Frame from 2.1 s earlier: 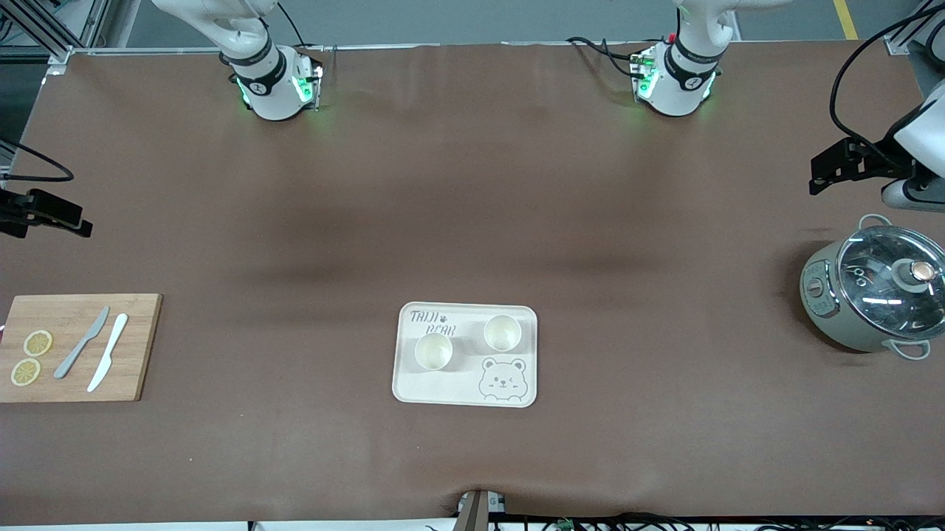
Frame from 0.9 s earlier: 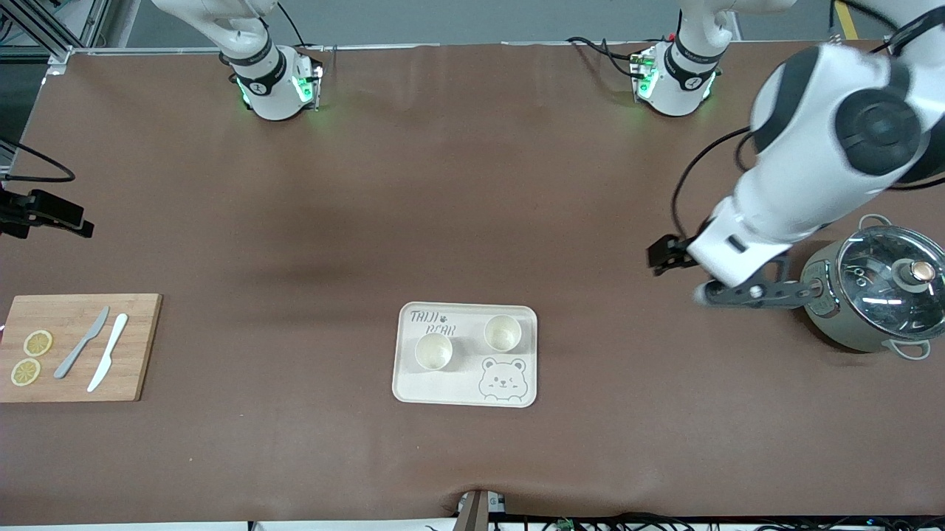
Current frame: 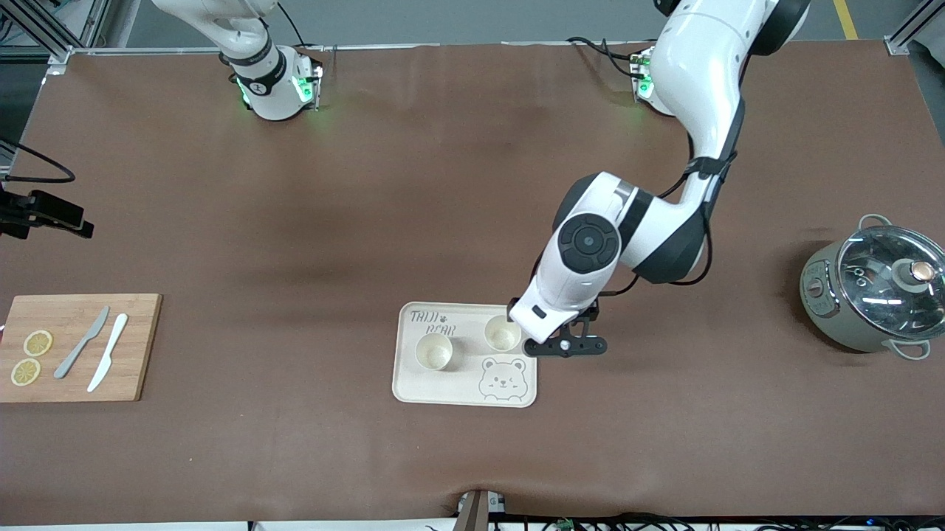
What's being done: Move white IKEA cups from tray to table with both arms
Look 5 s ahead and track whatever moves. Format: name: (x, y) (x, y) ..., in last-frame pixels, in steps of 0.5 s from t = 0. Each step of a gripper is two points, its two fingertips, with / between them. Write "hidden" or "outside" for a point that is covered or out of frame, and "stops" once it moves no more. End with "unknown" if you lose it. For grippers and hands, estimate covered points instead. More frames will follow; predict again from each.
white cup: (502, 333) (502, 333) (502, 333) (502, 333) (502, 333) (506, 330) hidden (625, 286) (669, 272) stops
robot's left gripper: (523, 321)/(570, 320) (505, 332)/(549, 331) (503, 336)/(544, 334) (506, 337)/(543, 334) (510, 328)/(518, 327) (530, 333)/(532, 333) (576, 313)/(578, 312) (661, 282)/(662, 282) (687, 277)/(689, 277) (676, 282)/(677, 282) (672, 280)/(674, 280)
robot's right gripper: (31, 234)/(90, 233) (30, 236)/(90, 235) (77, 250)/(133, 256) (204, 286)/(254, 296) (324, 313)/(369, 324) (347, 333)/(389, 343) (367, 335)/(408, 343) (382, 338)/(422, 345) (393, 340)/(432, 347) (399, 342)/(438, 348) (402, 342)/(440, 348)

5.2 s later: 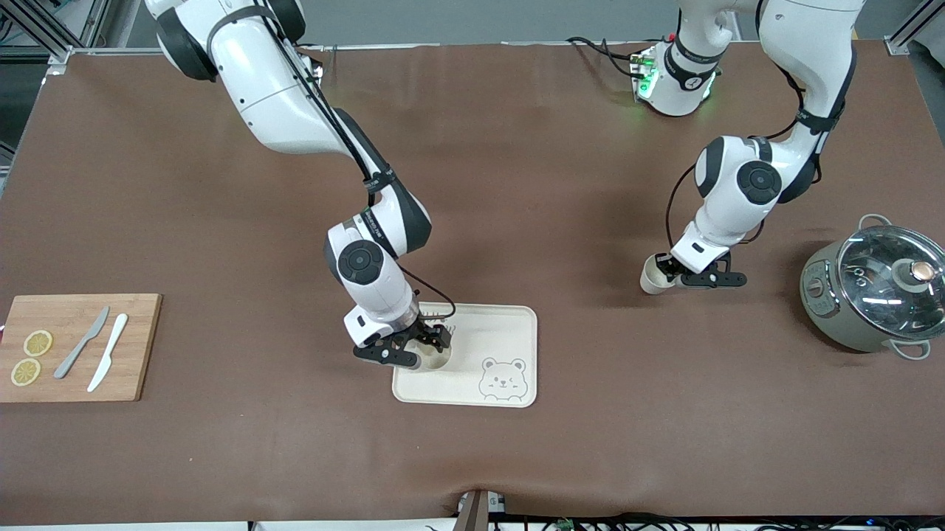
white cup: (434, 351) (433, 350) (432, 349) (430, 347) (425, 348) (367, 343) (290, 339) (255, 338) (237, 340) stops
robot's left gripper: (670, 279)/(672, 279) (666, 278)/(672, 278) (656, 266)/(689, 265) (669, 247)/(712, 244) (690, 250)/(738, 245) (713, 254)/(764, 251) (761, 228)/(817, 227) (801, 201)/(864, 200) (811, 188)/(876, 187) stops
robot's right gripper: (402, 342)/(440, 348) (405, 344)/(437, 349) (415, 347)/(427, 349) (420, 349)/(421, 349) (419, 351)/(420, 352) (366, 342)/(367, 342) (263, 339)/(265, 339) (232, 342)/(233, 341) (224, 344)/(226, 344) stops

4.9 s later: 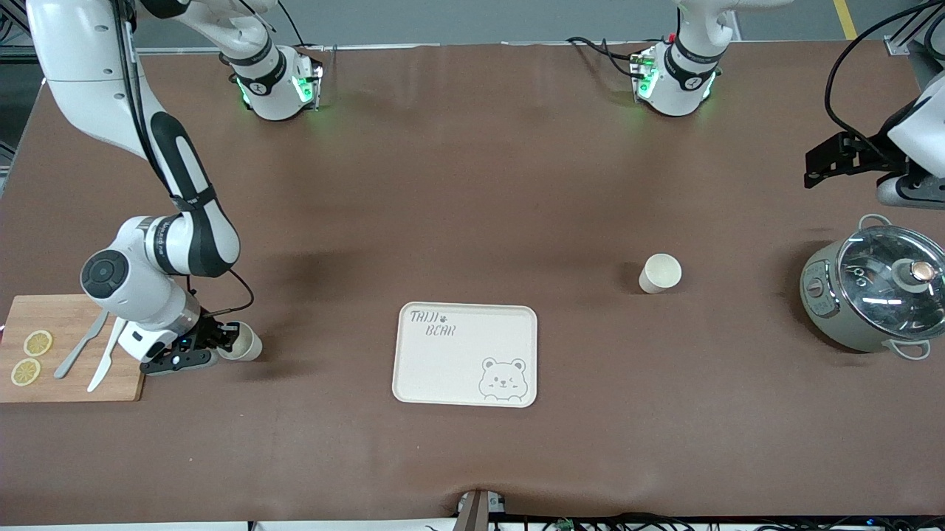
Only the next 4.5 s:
robot's left gripper: (808, 183)/(876, 188) (808, 183)/(875, 188) (810, 185)/(877, 190) (815, 185)/(882, 189) (814, 188)/(881, 192) (816, 198)/(884, 206) (824, 207)/(894, 218) stops
robot's right gripper: (226, 348)/(228, 348) (228, 349)/(229, 349) (223, 351)/(235, 348) (212, 352)/(244, 346) (206, 353)/(246, 345) (189, 355)/(232, 347) (141, 343)/(191, 336) (20, 267)/(81, 265) outside/(34, 252) outside/(43, 254)

